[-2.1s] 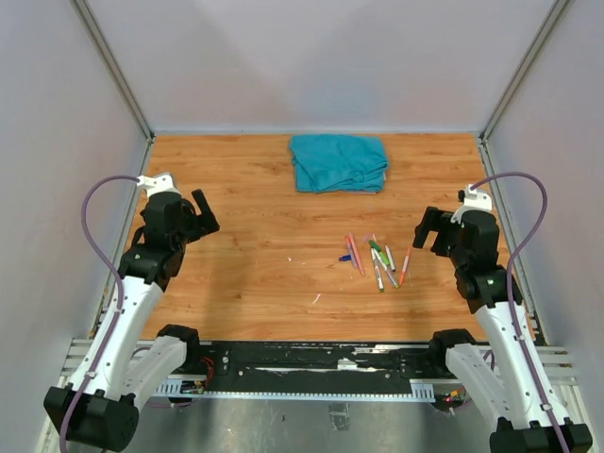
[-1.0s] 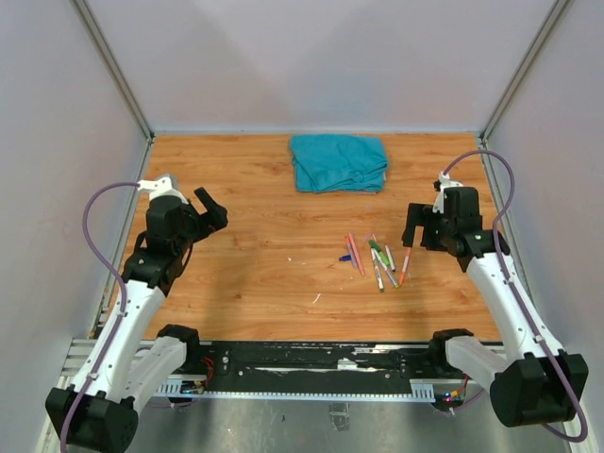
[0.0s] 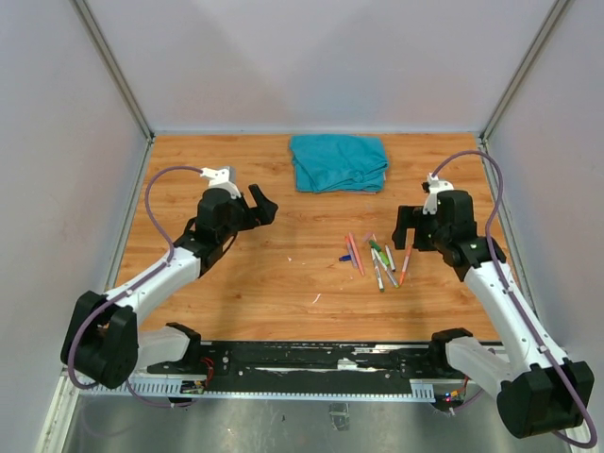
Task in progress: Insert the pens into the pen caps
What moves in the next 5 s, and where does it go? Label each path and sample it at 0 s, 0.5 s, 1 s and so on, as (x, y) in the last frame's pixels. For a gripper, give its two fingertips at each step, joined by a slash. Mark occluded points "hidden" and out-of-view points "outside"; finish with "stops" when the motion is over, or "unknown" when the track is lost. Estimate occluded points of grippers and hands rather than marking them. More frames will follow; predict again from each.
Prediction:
salmon-pink pen: (357, 254) (357, 254) (357, 254) (357, 254) (357, 254) (357, 254) (359, 254) (361, 254) (359, 246) (347, 234) (323, 235)
robot's left gripper: (249, 210)/(275, 205) (256, 215)/(282, 213) (263, 216)/(288, 216) (263, 216)/(288, 217) (263, 218)/(288, 218) (265, 219)/(290, 220) (266, 220)/(291, 221) (266, 221)/(291, 222) (264, 220)/(291, 221) (274, 219)/(299, 222) (289, 220)/(308, 227)
robot's right gripper: (393, 236)/(426, 235) (378, 241)/(403, 240) (356, 252)/(374, 247) (355, 253)/(372, 248) (358, 251)/(371, 247) (356, 256)/(365, 253) (357, 259)/(364, 257) (358, 257)/(361, 256) (360, 248)/(362, 248) (348, 240)/(349, 240) (321, 236)/(323, 236)

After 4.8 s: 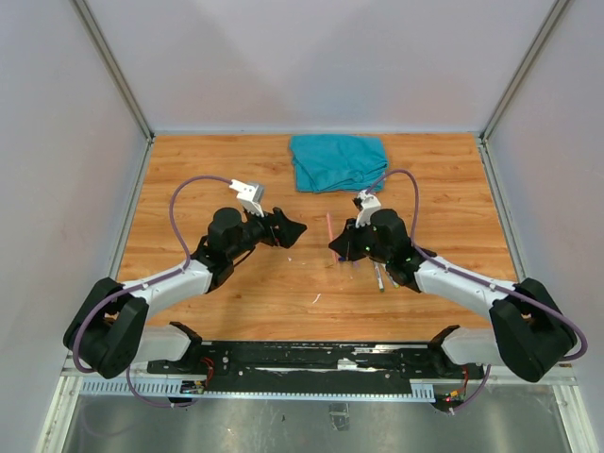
salmon-pink pen: (331, 237) (306, 232) (299, 230) (298, 226) (299, 225) (303, 228) (307, 231) (313, 235) (320, 242) (325, 245) (327, 246)
robot's left gripper: (285, 219)/(306, 226) (292, 219)/(309, 227) (294, 220)/(307, 225) (299, 220)/(306, 223) (303, 222)/(303, 222) (302, 224)/(302, 224) (307, 229)/(308, 229) (317, 235)/(318, 236) (324, 242)/(324, 242) (328, 247)/(329, 247) (330, 248)/(330, 248)
robot's right gripper: (331, 244)/(332, 243) (305, 238)/(306, 237) (297, 236)/(298, 235) (297, 232)/(298, 231) (297, 232)/(299, 231) (304, 234)/(319, 222) (338, 237)/(359, 216) (340, 248)/(358, 219) (339, 265)/(347, 226) (333, 264)/(339, 225) (332, 262)/(338, 224)

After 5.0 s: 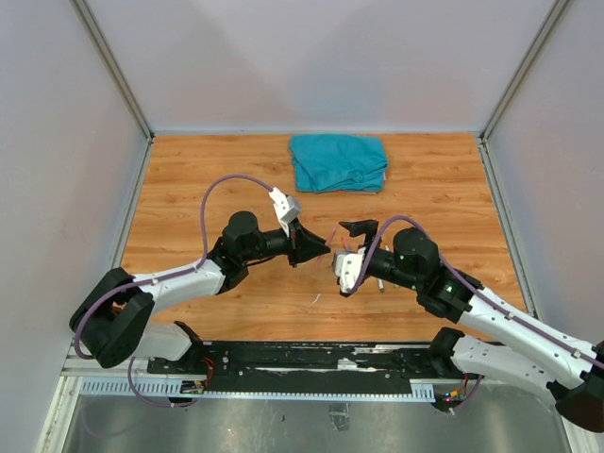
salmon-pink pen: (327, 246) (327, 246) (327, 246) (327, 247) (326, 248) (325, 247) (317, 236) (297, 232) (258, 243) (237, 245) (237, 245)
robot's left gripper: (330, 248)/(330, 249) (330, 248)/(330, 249) (330, 248)/(330, 249) (329, 249)/(330, 250) (329, 252)/(329, 253) (329, 250)/(329, 250) (323, 236)/(323, 237) (303, 228)/(303, 228) (258, 234)/(258, 234) (237, 239)/(238, 239) (238, 240)/(238, 240)
robot's right gripper: (332, 262)/(338, 224) (329, 266)/(333, 228) (329, 263)/(334, 226) (328, 265)/(332, 228) (327, 269)/(330, 232) (336, 247)/(350, 210) (348, 253)/(376, 225) (353, 267)/(385, 250) (354, 270)/(385, 252) (346, 283)/(374, 262) (341, 288)/(368, 266)

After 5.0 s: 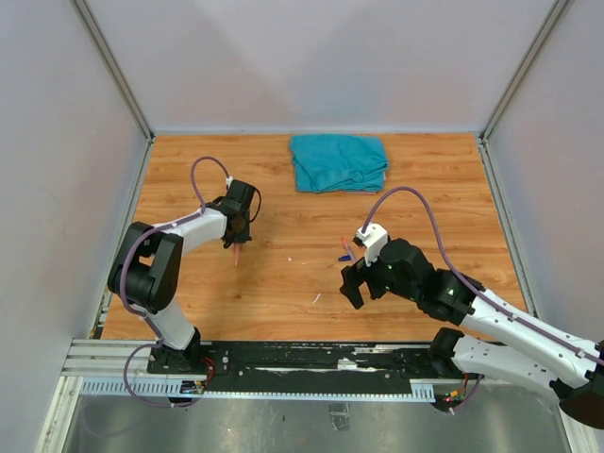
robot's left gripper: (239, 240)/(239, 240) (239, 237)/(244, 237) (238, 236)/(247, 235) (239, 210)/(249, 210) (229, 221)/(240, 221) stops
robot's right gripper: (341, 288)/(367, 266) (341, 289)/(367, 267) (344, 285)/(372, 264) (358, 268)/(390, 253) (369, 267)/(399, 259) (372, 266)/(394, 261) (375, 279)/(390, 275) (377, 286)/(388, 283) (377, 287)/(385, 285) (378, 287)/(383, 285) (378, 279)/(380, 278)

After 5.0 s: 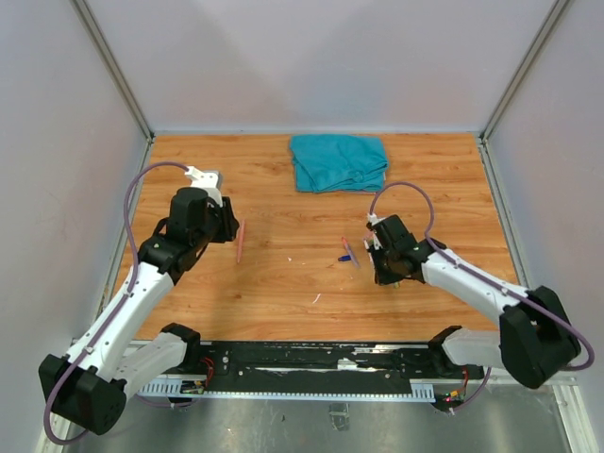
white pen with dark green end: (371, 260) (353, 253) (335, 248) (318, 242) (307, 242) (306, 242) (306, 244) (303, 245) (298, 246) (286, 248) (276, 243)
robot's left gripper: (227, 223)/(238, 223) (239, 226)/(252, 225) (271, 234)/(283, 234) (293, 238)/(303, 239) (305, 243)/(312, 244) (312, 246)/(315, 247) (312, 247)/(313, 248) (306, 250)/(308, 250) (301, 252)/(303, 252) (287, 252)/(289, 252) (276, 246)/(278, 246)
robot's right gripper: (378, 279)/(380, 279) (363, 272)/(364, 272) (339, 272)/(340, 272) (318, 267)/(319, 266) (309, 266)/(310, 265) (307, 265)/(308, 264) (308, 265)/(311, 263) (313, 266)/(328, 255) (340, 257)/(366, 246) (362, 256)/(391, 249) (378, 253)/(407, 250)

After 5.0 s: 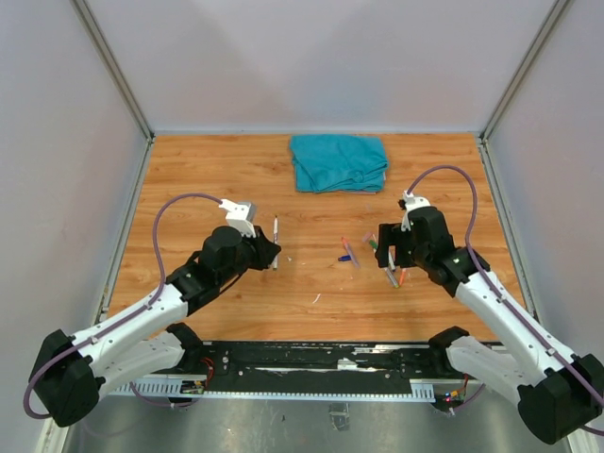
white pen with dark green end: (276, 243) (276, 249) (283, 257) (281, 259) (278, 260) (278, 260) (277, 260) (277, 260) (277, 260) (274, 256) (259, 242)
dark green pen cap: (375, 245) (375, 245) (375, 245) (375, 245) (375, 245) (375, 245) (376, 245) (376, 247) (377, 240) (358, 254) hidden
white pen with light green end: (385, 267) (385, 267) (385, 267) (385, 267) (385, 267) (385, 267) (385, 267) (377, 270) (367, 269) stops
robot's left gripper: (277, 246)/(279, 246) (276, 253)/(279, 253) (285, 261)/(287, 262) (283, 265)/(285, 266) (279, 265)/(281, 265) (278, 264)/(280, 265) (279, 264)/(280, 265) (279, 264)/(280, 265) (279, 264)/(280, 265) (275, 262)/(277, 262) (264, 246)/(267, 247)
robot's right gripper: (378, 253)/(407, 250) (386, 262)/(408, 261) (384, 262)/(397, 261) (382, 251)/(390, 251) (371, 241)/(378, 240) (371, 242)/(378, 241) (372, 244)/(377, 243) (372, 246)/(376, 246) (374, 236)/(377, 236) (356, 249)/(360, 247) (328, 281)/(331, 278)

